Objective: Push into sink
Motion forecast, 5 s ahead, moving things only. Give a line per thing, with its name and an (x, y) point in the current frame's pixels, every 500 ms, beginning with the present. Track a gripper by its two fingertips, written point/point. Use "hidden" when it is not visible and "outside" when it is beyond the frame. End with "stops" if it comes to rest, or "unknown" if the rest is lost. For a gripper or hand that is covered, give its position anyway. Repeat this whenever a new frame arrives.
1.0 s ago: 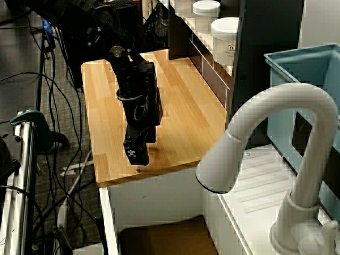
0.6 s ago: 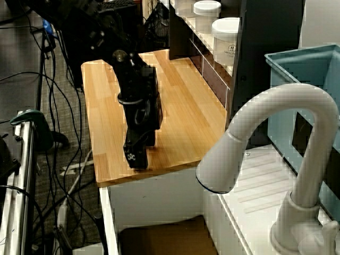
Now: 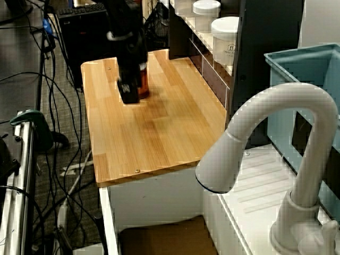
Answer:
orange food can: (137, 80) (137, 80) (137, 80) (137, 81) (139, 84) (151, 99) (160, 105) (168, 110) (176, 116) (173, 135) (169, 154)
black robot gripper: (130, 104)/(132, 101) (120, 66)/(122, 64) (122, 44)/(124, 41) (126, 57)/(128, 55) (133, 76)/(134, 73) (143, 96)/(145, 93) (152, 98)/(154, 95) (162, 100)/(163, 97) (171, 101)/(172, 98) (171, 120)/(172, 116) (171, 138)/(172, 134)

